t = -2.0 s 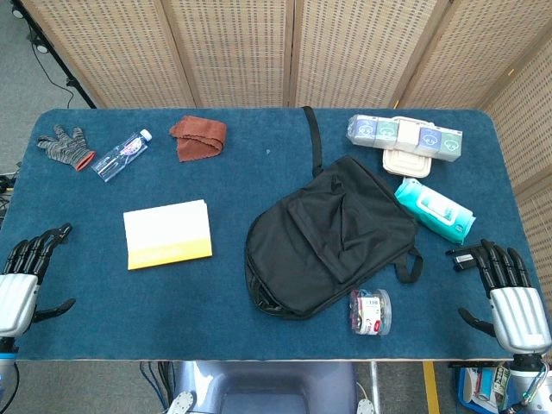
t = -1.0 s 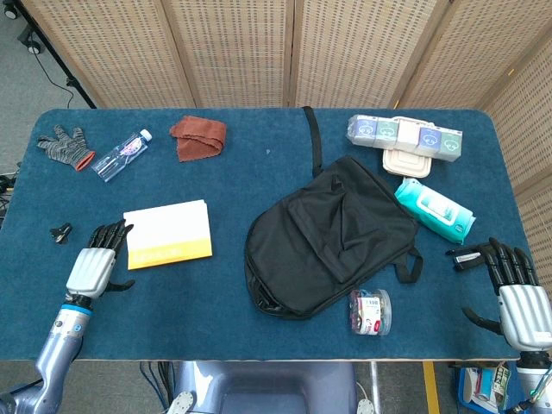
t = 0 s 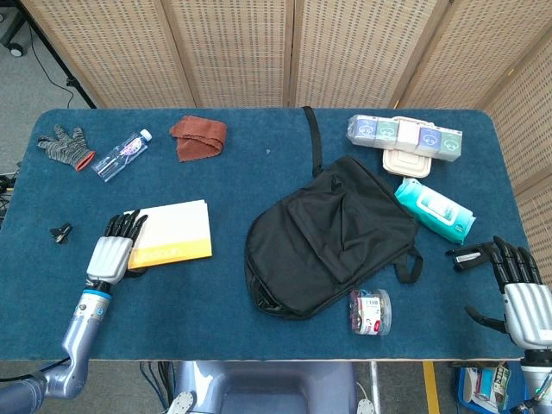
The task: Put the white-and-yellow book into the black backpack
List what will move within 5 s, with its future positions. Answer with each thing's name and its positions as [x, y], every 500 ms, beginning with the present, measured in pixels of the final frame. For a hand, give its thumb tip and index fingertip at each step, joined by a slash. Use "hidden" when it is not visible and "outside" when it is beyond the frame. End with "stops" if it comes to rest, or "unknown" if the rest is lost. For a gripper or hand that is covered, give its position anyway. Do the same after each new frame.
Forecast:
white-and-yellow book: [168, 235] [170, 231] [174, 227] [175, 225] [173, 225] [172, 215] [170, 201] [169, 188] [161, 185] [156, 184] [153, 183]
left hand: [148, 268]/[147, 216] [149, 260]/[153, 213] [152, 252]/[158, 220] [152, 244]/[155, 230] [154, 239]/[157, 229] [149, 225]/[153, 216] [146, 209]/[149, 198] [142, 196]/[145, 184] [134, 194]/[136, 183] [129, 193]/[131, 182] [125, 191]/[127, 181]
right hand: [466, 307]/[489, 245] [467, 308]/[489, 245] [467, 308]/[489, 245] [457, 307]/[474, 244] [416, 302]/[414, 235] [359, 314]/[341, 250] [323, 319]/[304, 271] [289, 302]/[275, 267] [279, 292]/[265, 265] [274, 287]/[261, 266] [275, 284]/[264, 258]

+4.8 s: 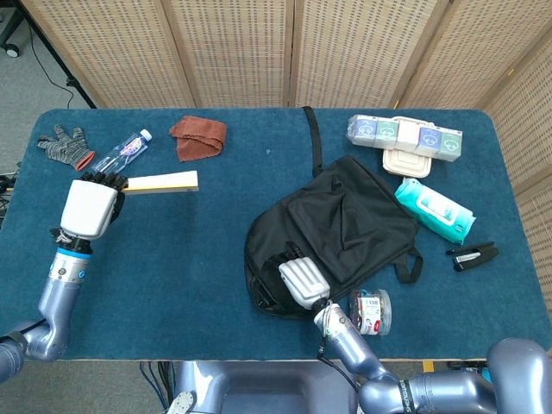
white-and-yellow book: [154, 183] [152, 183] [149, 183] [154, 184] [181, 197] [231, 219] [276, 236] [300, 243] [311, 241] stops
left hand: [126, 191]/[128, 181] [124, 191]/[126, 180] [121, 192]/[122, 181] [125, 193]/[125, 184] [155, 209]/[159, 200] [214, 238]/[221, 230] [270, 263]/[279, 256] [298, 266]/[310, 264] [306, 259]/[318, 257] [294, 245]/[319, 239] [274, 230]/[310, 220]
right hand: [275, 285]/[264, 261] [276, 283]/[265, 254] [284, 278]/[278, 260] [299, 263]/[295, 248] [322, 235]/[318, 219] [329, 223]/[326, 205] [328, 225]/[325, 207] [331, 229]/[327, 210] [333, 234]/[328, 214] [337, 230]/[333, 211] [343, 222]/[340, 203]

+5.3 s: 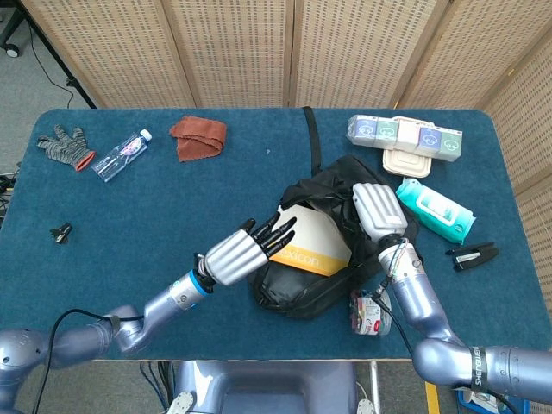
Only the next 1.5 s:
left hand: [254, 221]/[279, 213] [178, 206]/[201, 192] [123, 208]/[131, 172] [108, 211]/[105, 165]
right hand: [348, 213]/[346, 195] [334, 228]/[329, 208] [300, 261]/[291, 235] [294, 282]/[275, 245]

